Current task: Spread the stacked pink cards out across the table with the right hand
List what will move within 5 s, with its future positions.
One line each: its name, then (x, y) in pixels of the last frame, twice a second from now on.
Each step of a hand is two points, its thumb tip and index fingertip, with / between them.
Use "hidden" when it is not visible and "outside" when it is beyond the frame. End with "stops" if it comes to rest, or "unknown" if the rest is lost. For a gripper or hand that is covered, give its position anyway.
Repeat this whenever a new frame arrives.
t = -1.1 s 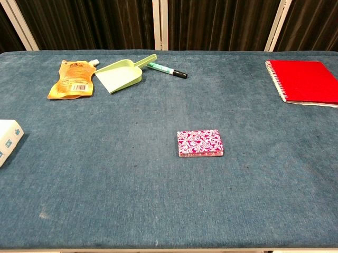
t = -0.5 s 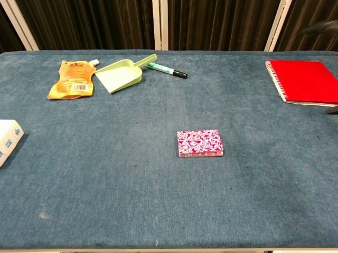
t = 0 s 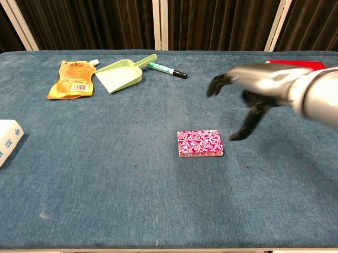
pink patterned card packet: (200, 142) (200, 142) (199, 142) (196, 140) (201, 130) (225, 105) (222, 106) (220, 109) stops
five-fingered robot hand: (230, 139)/(209, 95) (205, 150)/(191, 120) (204, 155)/(193, 129) (201, 153)/(190, 128) (207, 144)/(197, 118) (229, 117)/(221, 94) (230, 115)/(219, 94) (232, 115)/(215, 86) (226, 129)/(206, 97) (215, 152)/(195, 124) (211, 156)/(193, 129)

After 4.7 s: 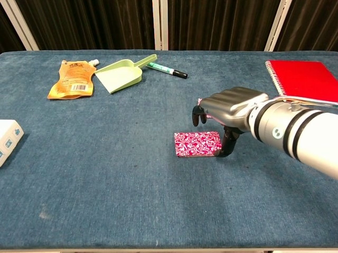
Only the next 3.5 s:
pink patterned card packet: (198, 144) (198, 144) (198, 145) (199, 142) (204, 134) (235, 132) (263, 140) (264, 141)
five-fingered robot hand: (214, 154)/(195, 126) (208, 157)/(191, 131) (205, 159)/(190, 133) (205, 156)/(190, 131) (210, 147)/(196, 121) (243, 145)/(227, 119) (274, 154)/(253, 125) (301, 137)/(279, 93)

